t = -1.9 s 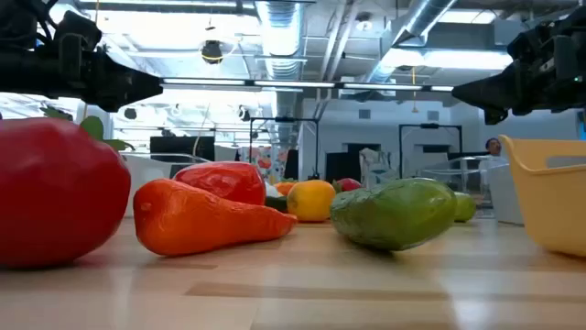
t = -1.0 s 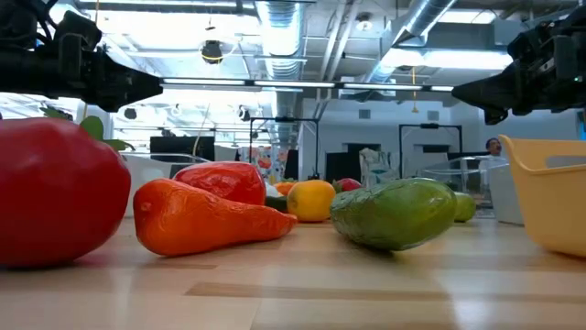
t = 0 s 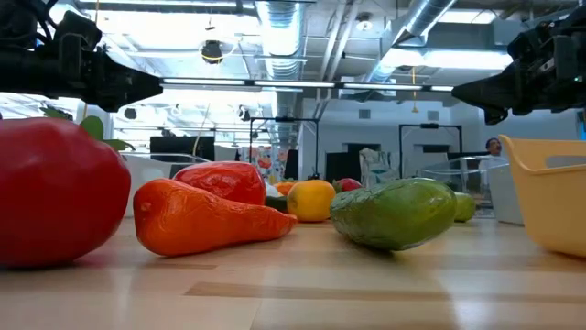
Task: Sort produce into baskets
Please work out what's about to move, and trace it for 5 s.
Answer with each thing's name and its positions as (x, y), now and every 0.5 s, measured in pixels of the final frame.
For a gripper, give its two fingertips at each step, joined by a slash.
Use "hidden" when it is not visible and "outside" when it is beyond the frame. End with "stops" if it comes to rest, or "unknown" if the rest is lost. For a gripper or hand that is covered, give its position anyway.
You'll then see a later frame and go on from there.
robot's left gripper: (162, 93)/(159, 85) (162, 94)/(159, 85) (162, 94)/(159, 84) (163, 85)/(161, 70) (203, 52)/(210, 39) (277, 74)/(289, 67) (292, 126)/(313, 121) (278, 142)/(305, 135) (281, 165)/(306, 164) (278, 182)/(302, 181) (280, 200)/(303, 201)

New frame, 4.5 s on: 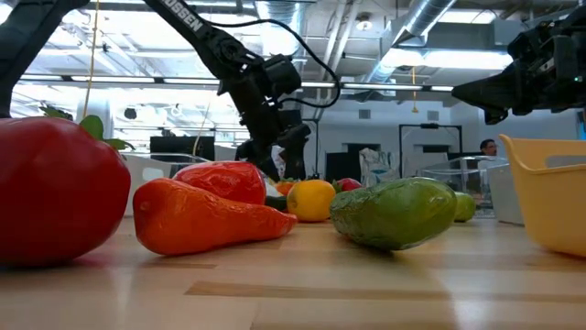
small orange-red tomato: (287, 192) (287, 191) (288, 189) (271, 167) (241, 130) (197, 127) (180, 152) (170, 168) hidden hidden hidden
robot's left gripper: (278, 182)/(302, 181) (280, 200)/(303, 201) (281, 200)/(301, 200) (290, 178)/(309, 177) (247, 125)/(263, 129) (185, 130)/(205, 133) (170, 161)/(191, 161) (162, 174)/(185, 174) (164, 173)/(189, 173) (204, 126)/(220, 113) (236, 79)/(239, 52)

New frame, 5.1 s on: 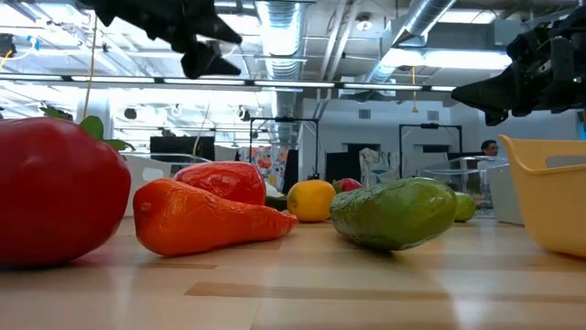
glossy red-orange fruit: (220, 194) (220, 194) (220, 194) (220, 194) (220, 194) (221, 187) (225, 151) (230, 115) (203, 127) (175, 148) (171, 155)
robot's left gripper: (240, 71)/(241, 41) (264, 56)/(263, 8) (265, 104)/(246, 81) (242, 154)/(206, 151) (233, 169)/(202, 172) (231, 185)/(199, 191) (230, 196)/(204, 207) (240, 120)/(231, 122) (196, 123)/(205, 125) (166, 155)/(180, 156) (165, 156)/(181, 157)

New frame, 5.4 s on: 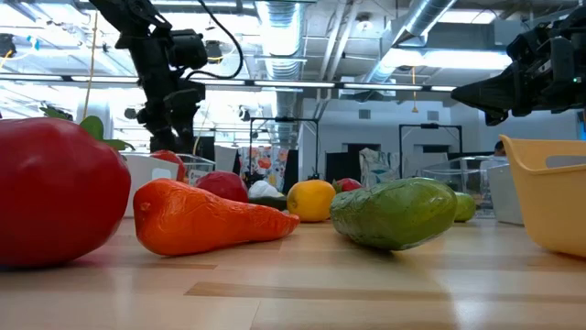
large yellow lemon: (312, 201) (312, 201) (312, 201) (312, 201) (312, 201) (312, 201) (316, 201) (322, 201) stops
robot's left gripper: (175, 152)/(191, 148) (218, 113)/(230, 96) (273, 86)/(282, 61) (327, 101)/(343, 72) (318, 148)/(340, 140) (303, 176)/(325, 172) (303, 196)/(325, 199) (304, 199)/(319, 205) (311, 194)/(317, 206) (315, 182)/(318, 197) (340, 160)/(336, 176)

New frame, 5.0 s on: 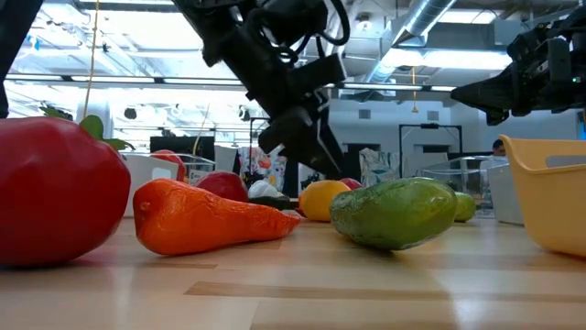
large yellow lemon: (326, 201) (326, 201) (326, 197) (325, 192) (273, 145) (214, 106) (150, 95) hidden hidden hidden hidden
robot's left gripper: (340, 160)/(336, 176) (333, 174)/(326, 185) (328, 209)/(317, 223) (328, 201)/(324, 209) (304, 136)/(297, 133) (208, 119)/(196, 112) (133, 114)/(119, 112) (107, 131)/(87, 135) (131, 138)/(111, 143) (138, 139)/(120, 144) (141, 140)/(123, 145)
robot's right gripper: (453, 93)/(451, 94) (453, 93)/(451, 94) (453, 93)/(451, 95) (453, 93)/(451, 95) (453, 93)/(451, 94) (453, 93)/(451, 94) (453, 92)/(451, 94) (452, 82)/(451, 84) (462, 36)/(456, 47) (467, 9)/(453, 38) (439, 1)/(427, 40)

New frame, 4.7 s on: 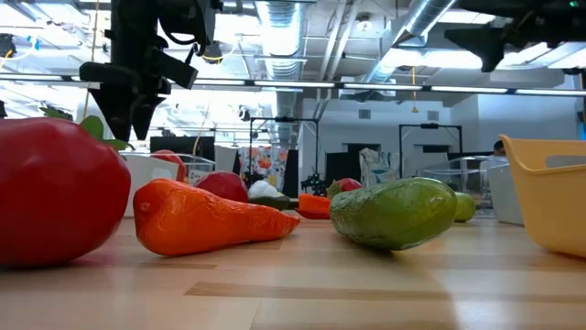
small yellow lemon: hidden hidden hidden hidden hidden hidden (284, 72) (218, 54) (150, 81) (132, 89) hidden
robot's left gripper: (141, 140)/(124, 145) (141, 140)/(123, 145) (152, 124)/(135, 130) (149, 101)/(137, 101) (149, 100)/(137, 101) (149, 100)/(137, 101) (147, 79)/(138, 74) (142, 60)/(136, 51) stops
robot's right gripper: (457, 4)/(443, 35) outside/(417, 42) (398, 59)/(411, 102) (397, 145)/(422, 173) (397, 169)/(423, 190) (398, 202)/(422, 216) (296, 87)/(312, 115) (209, 36)/(220, 63) (134, 66)/(150, 89) (119, 69)/(139, 97) (137, 62)/(155, 96)

